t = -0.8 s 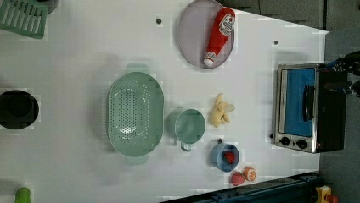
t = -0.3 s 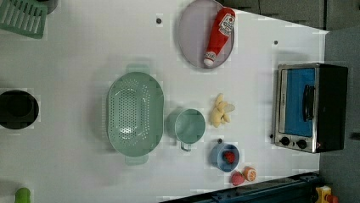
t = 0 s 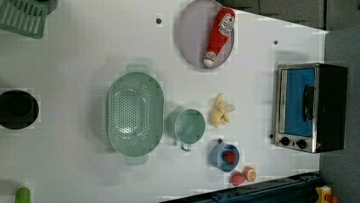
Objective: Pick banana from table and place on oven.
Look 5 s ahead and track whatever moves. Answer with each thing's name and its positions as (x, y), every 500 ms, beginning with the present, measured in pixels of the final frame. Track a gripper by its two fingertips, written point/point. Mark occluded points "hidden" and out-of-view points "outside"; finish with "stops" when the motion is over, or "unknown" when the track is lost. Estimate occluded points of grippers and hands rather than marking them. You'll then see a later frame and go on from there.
peeled plush banana: (221, 111) (221, 111) (221, 111) (221, 111) (221, 111) (224, 104) (250, 100) (319, 100) (345, 103) (356, 107) (357, 109)
black robot gripper: outside (294, 97)/(305, 118) (240, 103)/(256, 120) (221, 106)/(237, 121) (207, 116)/(222, 127) (214, 112)/(223, 119) (239, 110)/(247, 117) (303, 110)/(313, 120) (333, 112)/(342, 122) (347, 115)/(356, 123) (349, 115)/(358, 125)

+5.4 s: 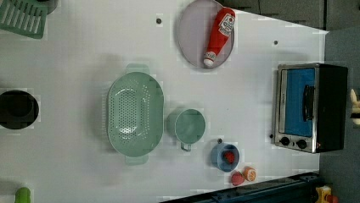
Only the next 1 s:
peeled plush banana: (358, 110) (339, 107) (338, 107)
black robot gripper: (350, 116)/(358, 126) (351, 107)/(358, 128) outside

